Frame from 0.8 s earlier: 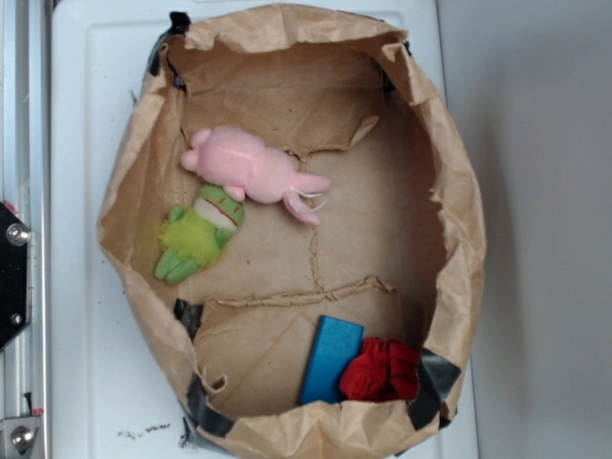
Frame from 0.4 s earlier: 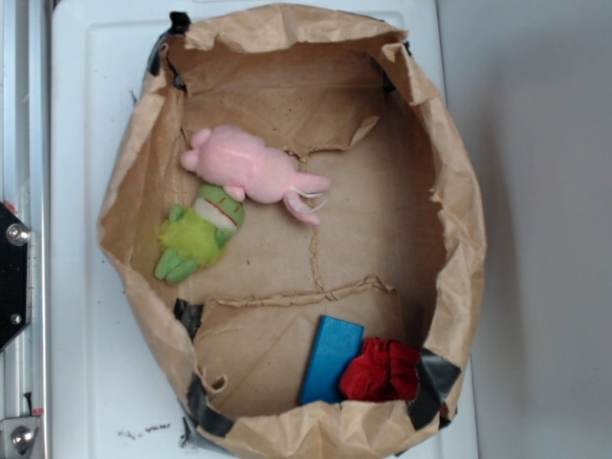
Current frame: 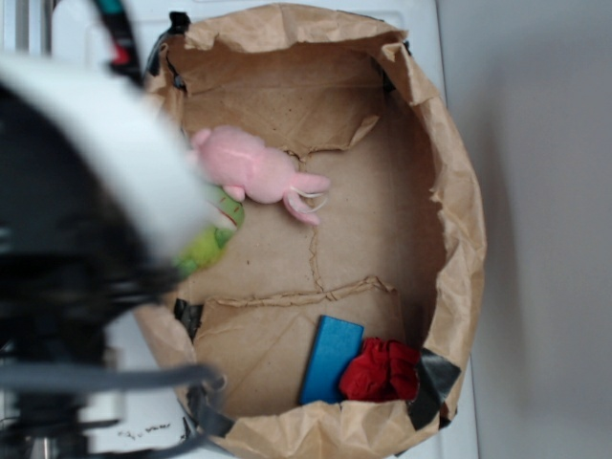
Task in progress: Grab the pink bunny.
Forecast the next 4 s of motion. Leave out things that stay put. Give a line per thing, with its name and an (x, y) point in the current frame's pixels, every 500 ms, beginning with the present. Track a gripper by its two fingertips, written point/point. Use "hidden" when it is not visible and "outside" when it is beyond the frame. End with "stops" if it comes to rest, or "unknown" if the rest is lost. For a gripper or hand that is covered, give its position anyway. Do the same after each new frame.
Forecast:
pink plush bunny: (254, 172) (254, 172) (254, 172) (254, 172) (254, 172) (253, 172) (251, 173) (230, 178) (245, 172)
green plush frog: (199, 234) (199, 234) (199, 234) (199, 234) (199, 234) (195, 233) (189, 231) (184, 241) (201, 240)
black robot gripper: outside outside (285, 124)/(283, 228) (295, 122)/(288, 221) (304, 120)/(293, 215) (286, 125)/(274, 210) (249, 134)/(241, 208) (241, 152)/(233, 198) (275, 148)/(272, 198)

